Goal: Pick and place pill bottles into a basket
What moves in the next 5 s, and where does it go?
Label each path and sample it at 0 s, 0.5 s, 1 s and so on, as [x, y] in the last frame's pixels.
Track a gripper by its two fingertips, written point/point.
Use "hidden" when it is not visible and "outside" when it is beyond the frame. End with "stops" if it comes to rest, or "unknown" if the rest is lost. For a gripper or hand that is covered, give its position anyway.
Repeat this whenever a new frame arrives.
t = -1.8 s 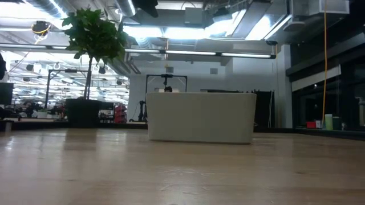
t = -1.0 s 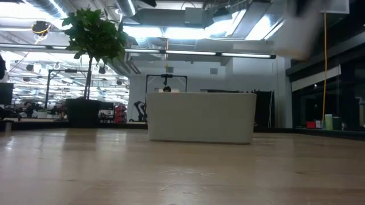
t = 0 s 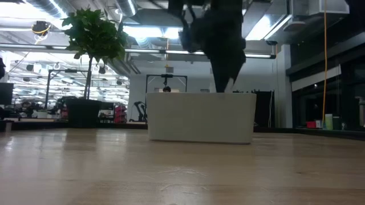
robot's left gripper: outside outside outside outside [84, 17]/outside outside outside outside outside outside [130, 12]/outside
robot's right gripper: [221, 92]/[226, 94] [229, 115]/[232, 116] [215, 97]/[225, 102] [198, 22]/[208, 30] outside outside outside outside outside stops

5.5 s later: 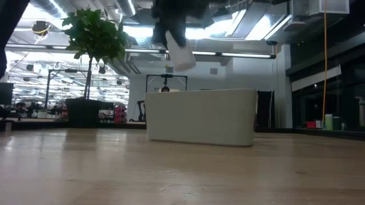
white pill bottle: [180, 50] [191, 79] hidden hidden hidden hidden hidden hidden hidden hidden hidden
robot's left gripper: [178, 56]/[182, 46] [192, 87]/[196, 79] [189, 118]/[193, 115] [193, 115]/[201, 111] [195, 68]/[206, 56] outside outside outside [98, 17]/outside [103, 52]/[95, 32] [102, 57]/[91, 43]
robot's right gripper: outside/[275, 1] outside/[277, 5] outside/[277, 5] outside/[277, 5] outside/[279, 8] outside outside outside outside outside outside

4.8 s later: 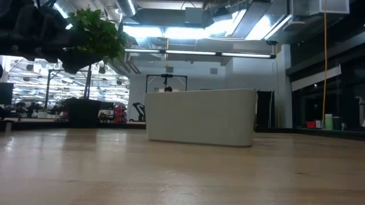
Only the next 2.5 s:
robot's right gripper: outside outside outside outside/[294, 7] [313, 16]/[291, 34] [314, 31]/[296, 42]

